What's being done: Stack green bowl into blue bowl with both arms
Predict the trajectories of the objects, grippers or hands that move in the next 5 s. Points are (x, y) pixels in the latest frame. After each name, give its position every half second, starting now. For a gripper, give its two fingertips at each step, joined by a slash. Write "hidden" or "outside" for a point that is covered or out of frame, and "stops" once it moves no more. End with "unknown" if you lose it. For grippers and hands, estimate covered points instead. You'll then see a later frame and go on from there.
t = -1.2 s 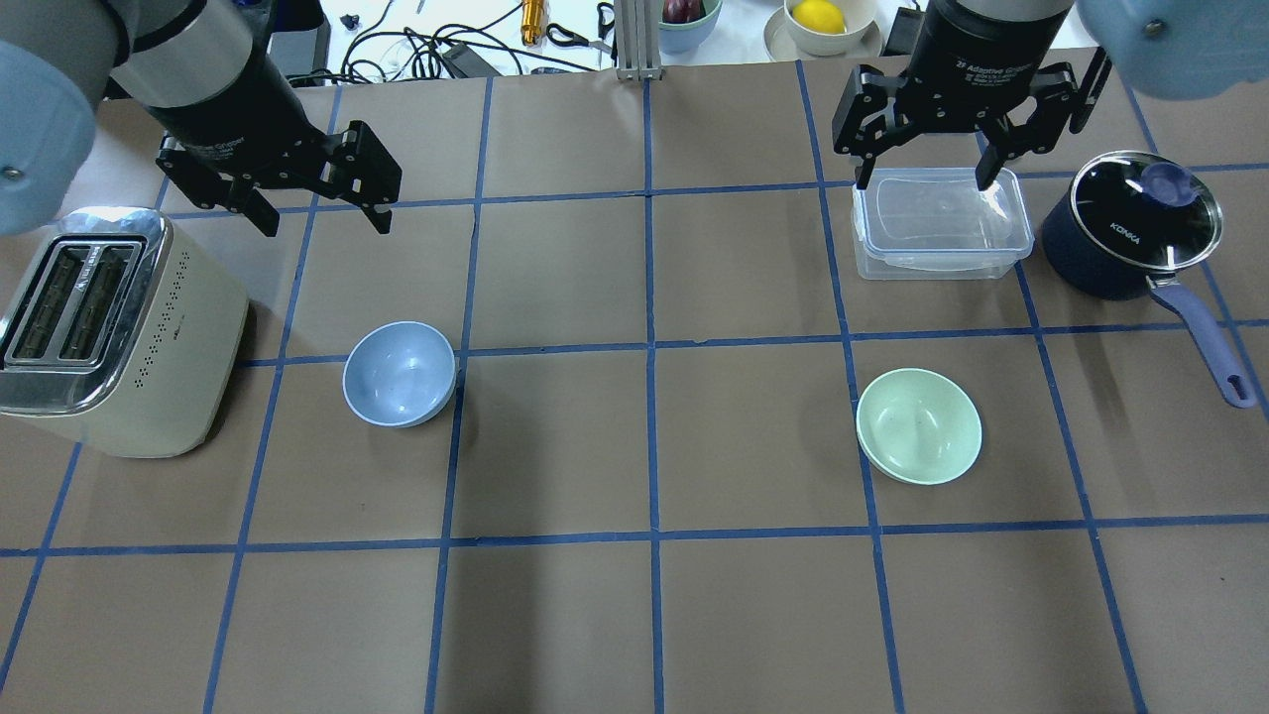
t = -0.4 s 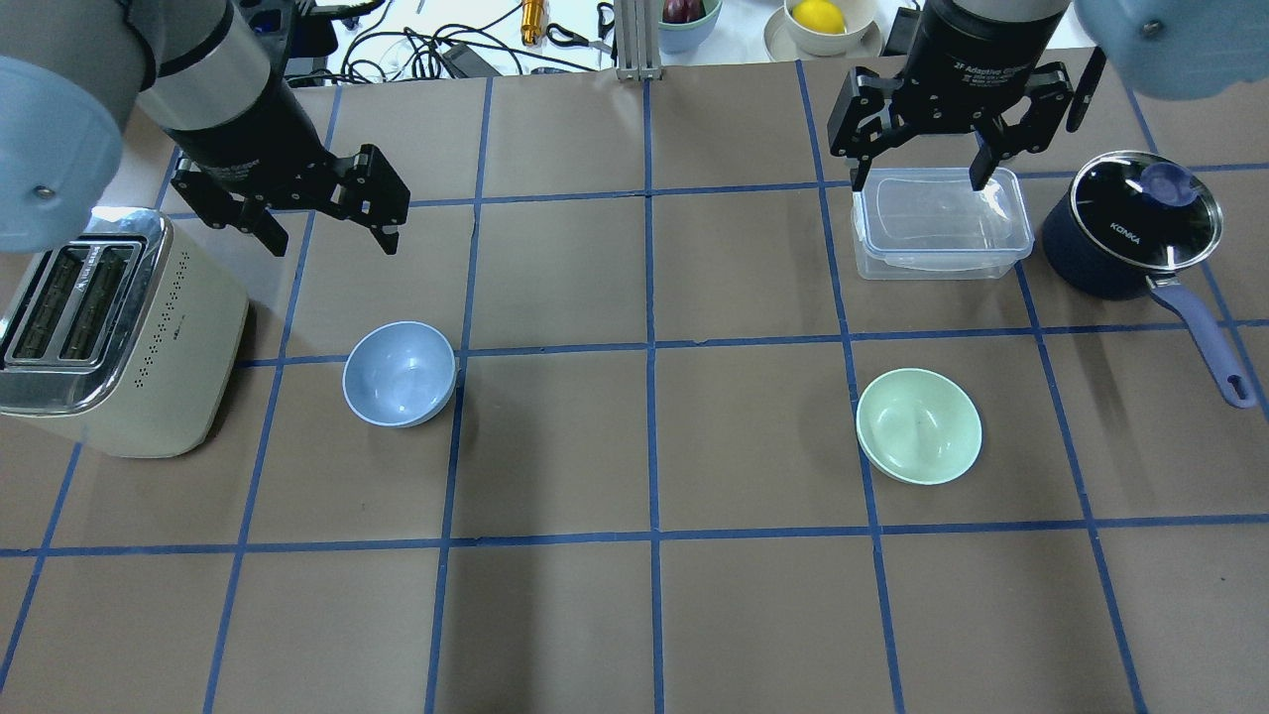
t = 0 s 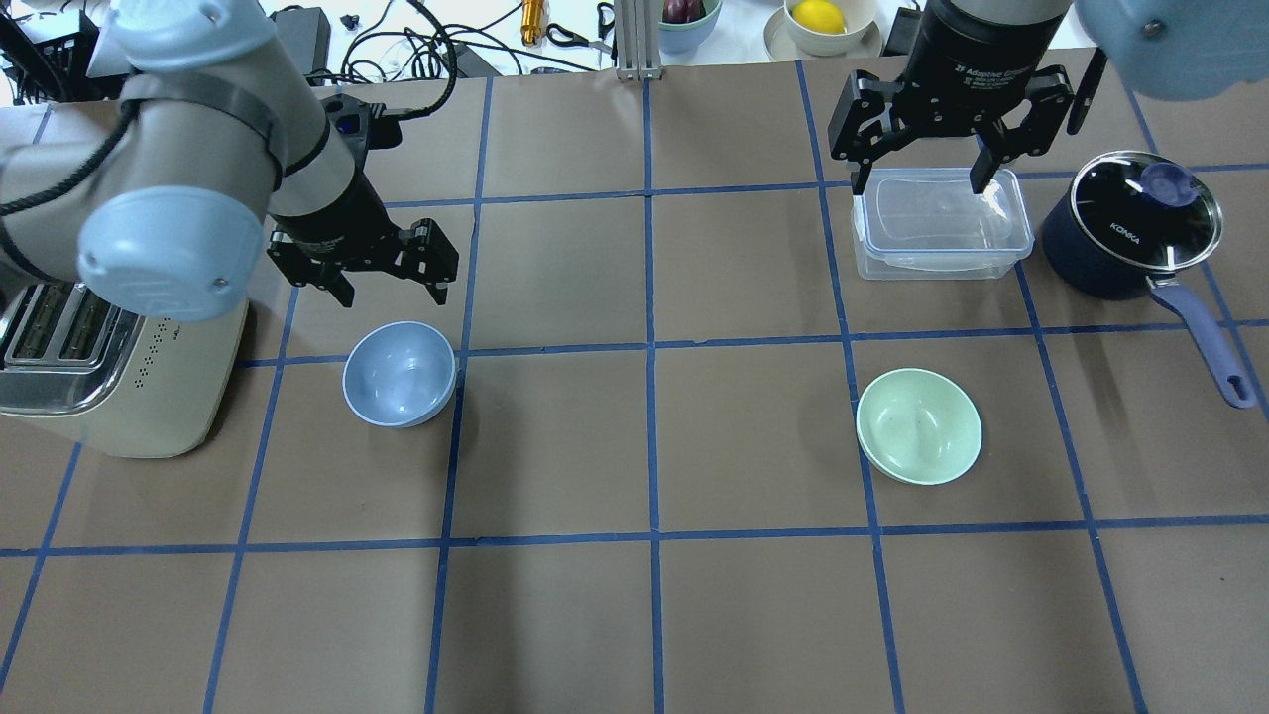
blue bowl: (399, 373) (399, 373) (399, 373) (426, 365) (525, 374) (594, 384) (619, 382) (644, 381) stops
green bowl: (918, 424) (918, 424) (918, 424) (918, 424) (918, 424) (918, 424) (918, 424) (918, 424) (912, 400) (903, 368) (884, 328)
robot's left gripper: (354, 302)/(439, 299) (410, 375)/(482, 373) (435, 400)/(482, 397) (457, 373)/(461, 373) (582, 364)/(586, 363) (674, 375)/(678, 375) (693, 359)/(710, 354) (551, 253)/(625, 241) (333, 234)/(425, 228) (278, 233)/(378, 229) (253, 223)/(358, 219)
robot's right gripper: (862, 184)/(971, 184) (863, 187)/(972, 184) (863, 190)/(971, 182) (862, 192)/(970, 185) (859, 192)/(964, 186) (891, 199)/(994, 195) (977, 255)/(1071, 264) (944, 355)/(1027, 367) (933, 405)/(1002, 412) (967, 404)/(978, 405) (949, 333)/(953, 334)

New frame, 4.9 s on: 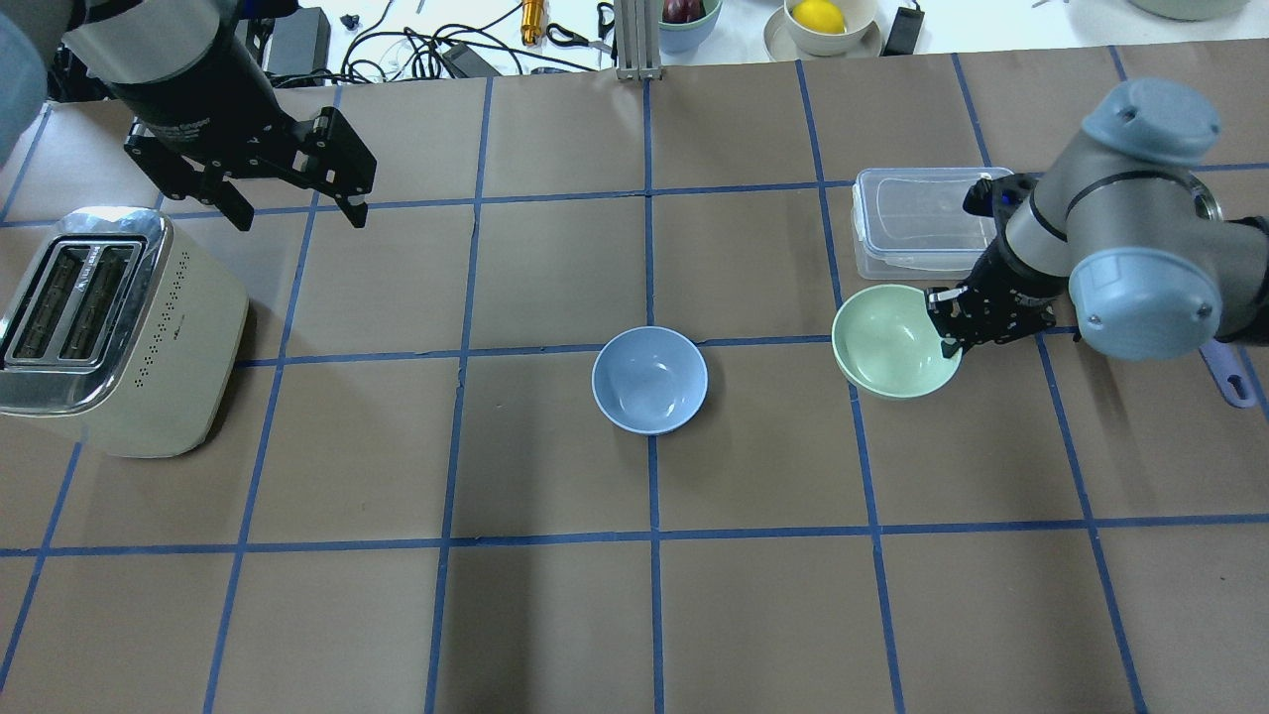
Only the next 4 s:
green bowl: (896, 341) (790, 298) (674, 321) (647, 349) (650, 375) stops
robot's right gripper: (956, 347)/(960, 348) (845, 296)/(849, 297) (732, 331)/(736, 332) (708, 356)/(712, 357) (712, 363)/(720, 365) (713, 307)/(781, 317) (739, 231)/(844, 235) (791, 204)/(900, 195) (857, 203)/(968, 194)

